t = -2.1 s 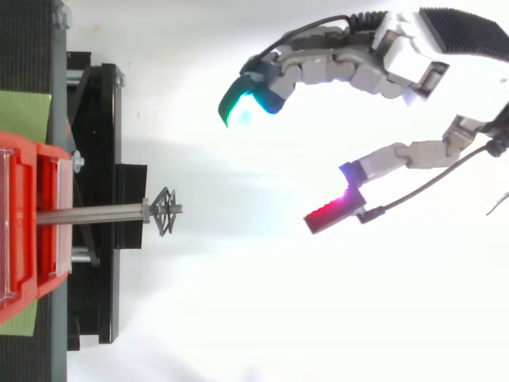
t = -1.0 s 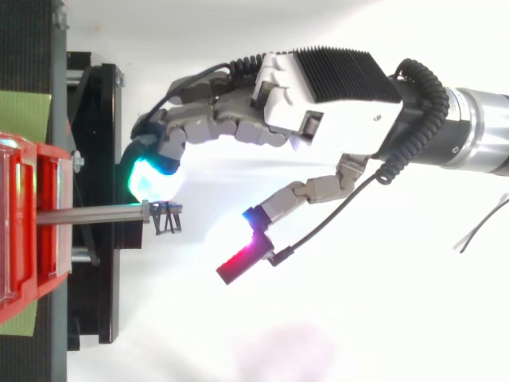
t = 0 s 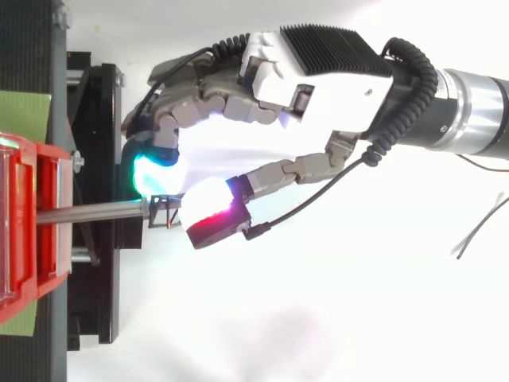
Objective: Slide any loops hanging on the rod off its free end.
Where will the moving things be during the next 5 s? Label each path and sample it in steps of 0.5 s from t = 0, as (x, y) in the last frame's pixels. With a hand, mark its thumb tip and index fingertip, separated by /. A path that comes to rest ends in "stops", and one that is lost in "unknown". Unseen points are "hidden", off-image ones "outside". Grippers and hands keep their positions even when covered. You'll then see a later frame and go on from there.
black diamond-shaped loop: (172, 212) (172, 211) (176, 213) (181, 215) (185, 218) (182, 217) (179, 217) (177, 214) (176, 209) stops
black diamond-shaped loop: (161, 212) (162, 210) (164, 214) (167, 219) (169, 224) (167, 223) (164, 223) (159, 221) (151, 218) stops
black diamond-shaped loop: (154, 212) (154, 208) (155, 211) (157, 216) (159, 220) (156, 221) (152, 222) (148, 220) (142, 215) stops
robot hand: (185, 224)/(149, 199) (182, 219)/(151, 200) (185, 221)/(156, 206) (191, 226)/(161, 213) (196, 230)/(167, 220) (196, 235)/(163, 220) (196, 240)/(158, 219) (193, 241)/(153, 216) (187, 238)/(146, 211) (181, 235)/(141, 212) (175, 230)/(143, 215)

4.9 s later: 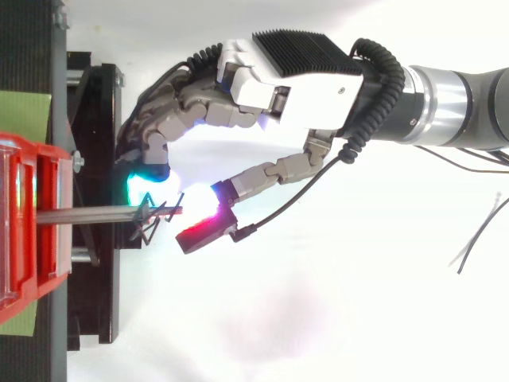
black diamond-shaped loop: (175, 208) (165, 209) (166, 214) (168, 215) (171, 213) (164, 210) stops
black diamond-shaped loop: (150, 221) (149, 224) (148, 229) (150, 231) (147, 227) (134, 224) (134, 226) (131, 230) (130, 224) (130, 222) (128, 230)
black diamond-shaped loop: (142, 216) (140, 219) (139, 224) (141, 227) (136, 224) (121, 218) (120, 219) (118, 222) (118, 219) (118, 217) (115, 217)
robot hand: (175, 230)/(143, 214) (173, 232)/(141, 216) (175, 241)/(144, 228) (177, 245)/(147, 231) (178, 249)/(145, 230) (167, 245)/(131, 225) (166, 248)/(130, 227) (165, 256)/(127, 230) (165, 246)/(127, 219) (159, 241)/(120, 216) (157, 253)/(116, 229)

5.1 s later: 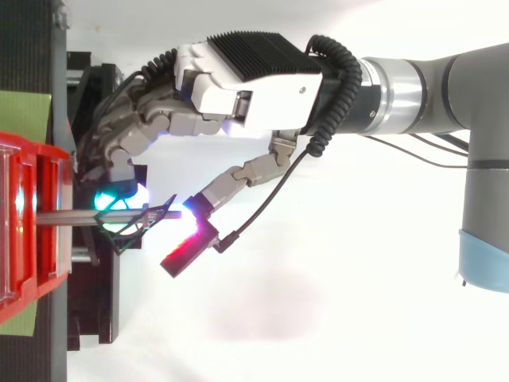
black diamond-shaped loop: (161, 212) (160, 205) (159, 220) (218, 228) (234, 218) (258, 195) (272, 164) (273, 144) hidden hidden hidden
black diamond-shaped loop: (127, 232) (123, 227) (126, 226) (153, 238) (146, 230) stops
black diamond-shaped loop: (114, 217) (114, 218) (116, 222) (143, 236) (137, 240) stops
metal rod with threaded tip: (109, 216) (107, 213) (109, 220) (109, 228) stops
robot hand: (157, 256)/(115, 232) (151, 247)/(118, 229) (161, 246)/(132, 227) (220, 259)/(192, 241) (229, 251)/(207, 233) (250, 229)/(233, 208) (265, 192)/(255, 178) (267, 165)/(260, 159) (265, 156)/(259, 152) (266, 155)/(260, 152) (265, 151)/(261, 151)

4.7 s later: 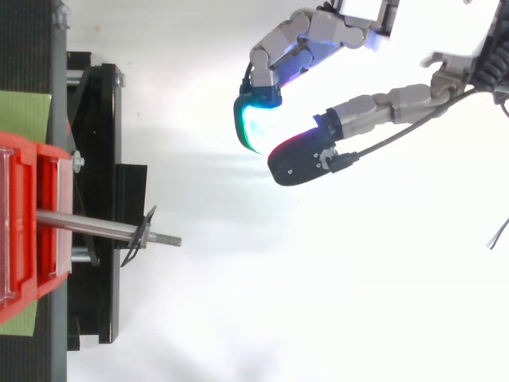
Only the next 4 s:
robot hand: (266, 156)/(260, 152) (264, 147)/(262, 150) (264, 139)/(263, 143) (276, 152)/(277, 155) (284, 162)/(284, 164) (281, 160)/(280, 162) stops

